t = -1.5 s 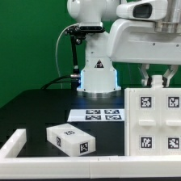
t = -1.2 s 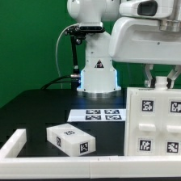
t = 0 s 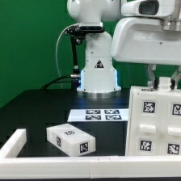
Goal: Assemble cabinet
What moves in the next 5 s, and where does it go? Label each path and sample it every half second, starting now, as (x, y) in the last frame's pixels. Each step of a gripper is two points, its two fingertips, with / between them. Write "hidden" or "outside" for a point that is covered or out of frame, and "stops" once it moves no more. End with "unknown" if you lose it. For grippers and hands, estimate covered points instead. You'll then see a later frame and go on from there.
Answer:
white cabinet top block: (71, 139) (71, 139) (71, 139) (71, 139) (71, 139) (71, 139) (71, 139) (71, 139) (71, 139) (71, 139) (82, 119)
gripper: (157, 87)/(168, 88) (159, 88)/(169, 88) (152, 89)/(169, 90) (139, 77)/(176, 78) (89, 82)/(127, 81) (79, 90)/(117, 90) (46, 118)/(82, 115) (51, 124)/(86, 119) (51, 141)/(84, 136) (56, 140)/(80, 137) (56, 114)/(81, 111)

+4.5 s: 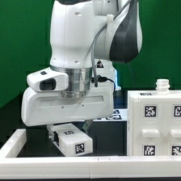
white cabinet body with doors: (162, 129) (162, 129) (162, 129) (162, 129) (162, 129) (162, 129) (162, 129) (162, 129) (163, 129) (158, 130) (158, 130)
white cabinet top block: (71, 139) (82, 119) (93, 99) (104, 79) (115, 67) (129, 58) (144, 61) (161, 72) (166, 76) (160, 81) (159, 82)
gripper: (56, 140)/(80, 137) (56, 114)/(81, 111) (61, 100)/(87, 98) (86, 79)/(112, 77) (88, 76)/(114, 75) (114, 54)/(140, 55) (137, 54)/(163, 56) (146, 69)/(172, 70) (150, 74)/(176, 75) (144, 79)/(171, 80) (142, 79)/(173, 81)

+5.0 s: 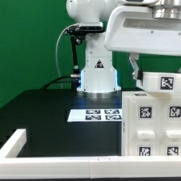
white cabinet body with doors: (158, 130) (158, 130) (159, 130) (162, 130) (164, 130) stops
white cabinet top block: (159, 82) (157, 82) (157, 83) (160, 82) (164, 82) (165, 82) stops
gripper: (142, 79)/(173, 81) (145, 78)/(176, 82) (149, 80)/(169, 83) (157, 80)/(166, 83) (169, 80)/(166, 83) (165, 73)/outside (159, 71)/outside (154, 66)/outside (160, 63)/outside (161, 67)/outside (164, 70)/(175, 67)

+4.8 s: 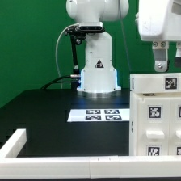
gripper: (163, 69)/(179, 66) (164, 81)/(177, 75) (160, 87)/(176, 82) (154, 85)/(176, 84) (149, 85)/(179, 86) (150, 84)/(178, 87) (157, 84)/(176, 87) (164, 86)/(167, 89) (165, 85)/(168, 89) (160, 71)/outside (155, 66)/outside

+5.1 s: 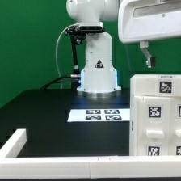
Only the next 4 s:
gripper: (157, 66)/outside (155, 68)/outside (161, 69)/outside (165, 81)/(176, 76) (159, 88)/(170, 84) (151, 87)/(176, 86) (152, 84)/outside (153, 84)/(178, 88) (159, 84)/(173, 89)

